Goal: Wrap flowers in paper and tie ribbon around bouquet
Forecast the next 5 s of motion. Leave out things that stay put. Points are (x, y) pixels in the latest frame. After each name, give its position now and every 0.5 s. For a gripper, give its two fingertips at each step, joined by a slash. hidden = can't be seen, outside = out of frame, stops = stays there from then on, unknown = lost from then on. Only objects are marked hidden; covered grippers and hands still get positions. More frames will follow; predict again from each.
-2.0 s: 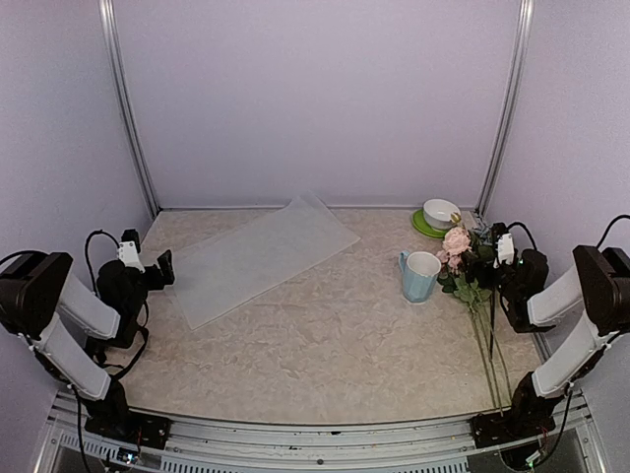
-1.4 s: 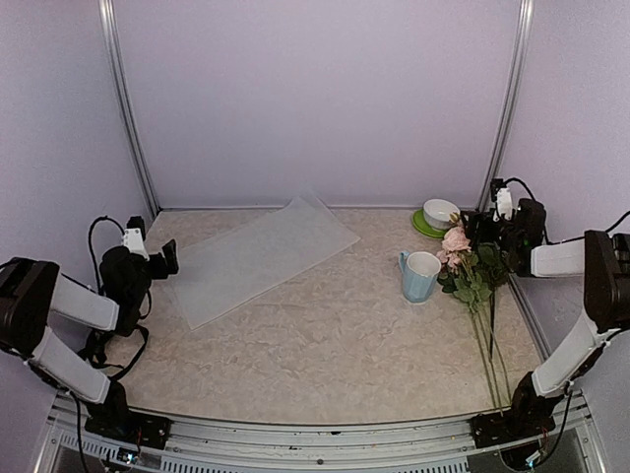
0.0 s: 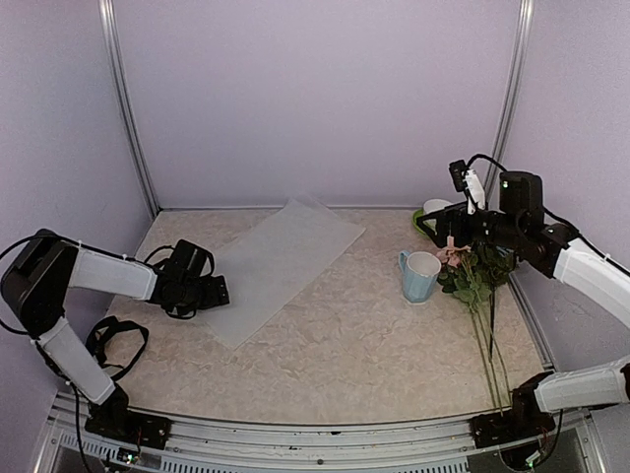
white wrapping paper: (274, 270) (297, 292) (297, 293) (299, 293) (295, 294) (289, 296) (286, 297) (287, 295) (290, 294) (292, 293) (286, 291)
robot's left gripper: (197, 305)/(228, 296) (254, 348)/(289, 351) (184, 343)/(217, 332) (214, 342)/(241, 332) (234, 352)/(257, 340) (250, 342)/(274, 332) (196, 363)/(227, 347) (227, 358)/(251, 342) (235, 357)/(248, 349) (223, 350)/(232, 345) (219, 324)/(219, 324)
robot's right gripper: (417, 221)/(445, 211) (392, 265)/(416, 249) (332, 333)/(358, 309) (336, 361)/(361, 338) (324, 356)/(348, 335) (320, 357)/(344, 336) (334, 357)/(360, 334) (332, 357)/(358, 335) (327, 357)/(353, 335) stops

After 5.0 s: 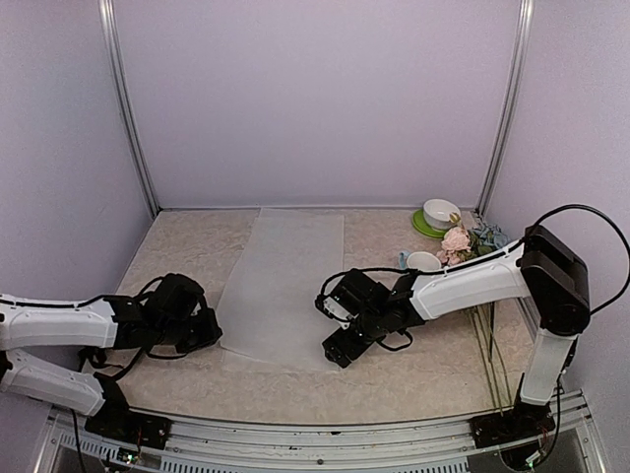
white wrapping paper: (288, 291) (264, 291) (290, 292) (300, 295) (300, 295) (302, 294) (299, 295) (291, 299) (280, 306) (262, 333) (264, 341)
robot's left gripper: (220, 332)/(220, 332) (254, 237)/(254, 237) (325, 313)/(325, 313) (334, 336)/(334, 336) (330, 330)/(332, 335) (268, 264)/(300, 295) (249, 325)/(277, 340) (235, 316)/(266, 324) (178, 273)/(210, 277) (216, 279)/(251, 288) (212, 321)/(246, 330)
robot's right gripper: (327, 358)/(352, 336) (323, 297)/(347, 279) (353, 245)/(378, 243) (324, 250)/(341, 253) (327, 251)/(328, 251) (327, 238)/(327, 238) (337, 230)/(337, 230) (359, 225)/(360, 225) (364, 270)/(364, 269) (359, 311)/(360, 311) (363, 327)/(363, 327)

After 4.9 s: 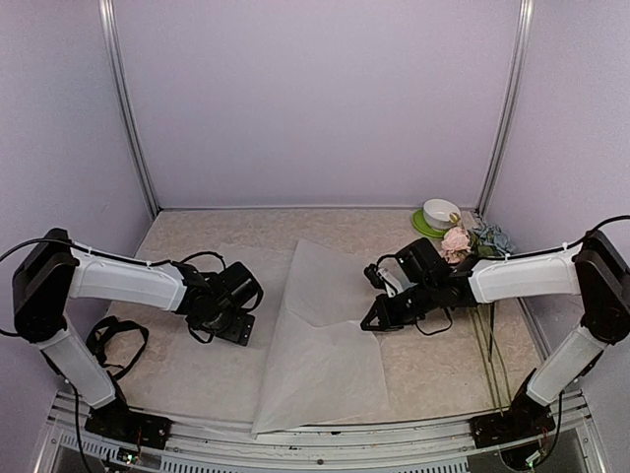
white wrapping paper: (264, 340) (264, 344) (264, 340) (264, 338) (264, 339) (267, 317) (268, 306) stops
robot's left gripper: (211, 322)/(245, 332) (217, 303)/(249, 309) (207, 290)/(241, 299) (197, 325)/(233, 332) (202, 360)/(239, 364) (207, 312)/(241, 310) (213, 283)/(245, 292) (222, 292)/(255, 304) (233, 315)/(267, 331) (223, 300)/(260, 312) (214, 309)/(249, 316)
robot's right gripper: (362, 327)/(363, 327) (366, 344)/(366, 344) (369, 340)/(370, 340) (357, 280)/(392, 269) (337, 294)/(359, 278) (353, 308)/(375, 294) (360, 323)/(382, 307) (343, 311)/(364, 296) (362, 327)/(384, 310) (358, 315)/(382, 298) (365, 338)/(390, 322)

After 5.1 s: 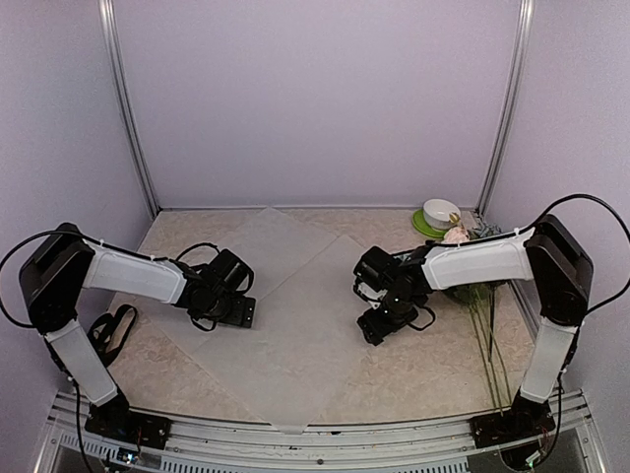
pale peach rose stem: (475, 291) (475, 291) (475, 291) (475, 291) (480, 275) (438, 261) (359, 252) (280, 243) (264, 258) (260, 271) (259, 274)
robot's left gripper: (215, 310)/(250, 316) (224, 296)/(261, 305) (231, 294)/(268, 307) (233, 299)/(269, 314) (236, 292)/(272, 308) (233, 283)/(270, 298) (216, 282)/(253, 291) (209, 293)/(246, 302) (211, 298)/(247, 307) (213, 300)/(250, 309) (217, 298)/(253, 308)
robot's right gripper: (367, 339)/(392, 324) (417, 240)/(439, 237) (472, 281)/(484, 280) (472, 290)/(483, 290) (476, 287)/(477, 287) (475, 221)/(477, 221) (290, 200)/(291, 200) (267, 239)/(270, 240) (279, 227)/(294, 227) (475, 220)/(493, 224) (476, 304)/(490, 306)

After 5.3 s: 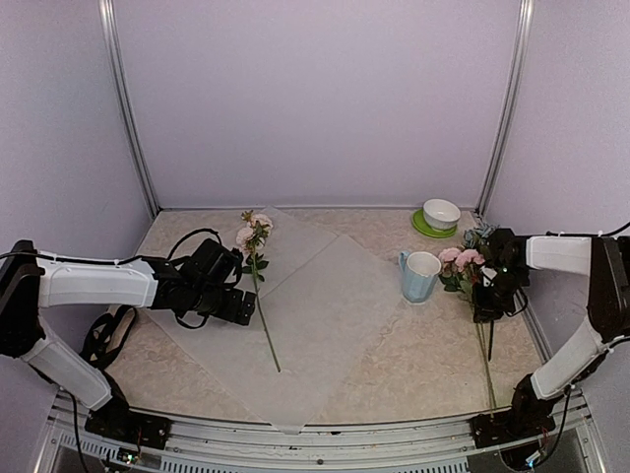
pink rose stem: (477, 308) (483, 251) (418, 190) (298, 175) (261, 172) (246, 185) (258, 239) (281, 271) (292, 273) stops
pink rose stem with two blooms: (469, 310) (471, 308) (471, 308) (471, 308) (471, 308) (471, 308) (471, 308) (471, 308) (474, 298) (481, 263) (402, 162)
blue flower bunch: (491, 270) (508, 274) stops
robot's left gripper: (217, 298)/(254, 309) (221, 296)/(257, 306) (230, 275)/(268, 288) (272, 237)/(296, 254) (276, 252)/(287, 257) (268, 251)/(268, 251) (266, 291)/(268, 291) (262, 292)/(281, 287) (251, 267)/(274, 262) (237, 263)/(270, 259) (276, 241)/(300, 253)
robot's right gripper: (476, 319)/(479, 319) (488, 283)/(489, 284) (422, 179)/(423, 179) (263, 215)/(264, 214) (248, 203)/(249, 203) (246, 209)/(264, 203) (343, 208)/(377, 206) (463, 283)/(489, 286) (464, 308)/(476, 309) (481, 271)/(483, 271) (416, 169)/(417, 169)

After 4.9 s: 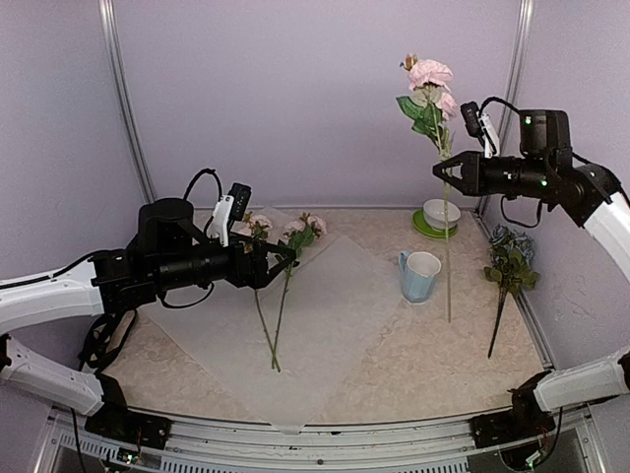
pink rose stem with two blooms: (437, 158) (320, 181) (282, 215) (256, 243) (261, 259) (266, 274) (268, 279) stops
blue flower bunch: (508, 274) (508, 274) (508, 274) (510, 268) (515, 247) (521, 226) (438, 141) (349, 183) (272, 259) (285, 259) (298, 261)
robot's left gripper: (267, 245)/(294, 254) (312, 246)/(323, 254) (275, 234)/(276, 234) (264, 281)/(266, 280) (253, 281)/(276, 276) (230, 250)/(264, 245) (218, 257)/(254, 254) (211, 278)/(246, 274) (213, 293)/(248, 291) (214, 301)/(248, 299) (215, 310)/(250, 308)
robot's right gripper: (436, 170)/(437, 170) (288, 204)/(288, 204) (313, 180)/(339, 176) (489, 258)/(521, 268) (490, 300)/(508, 307) (507, 287)/(508, 287) (450, 166)/(451, 166) (274, 250)/(275, 250) (265, 268)/(280, 274) (307, 251)/(329, 247) (372, 282)/(384, 274)

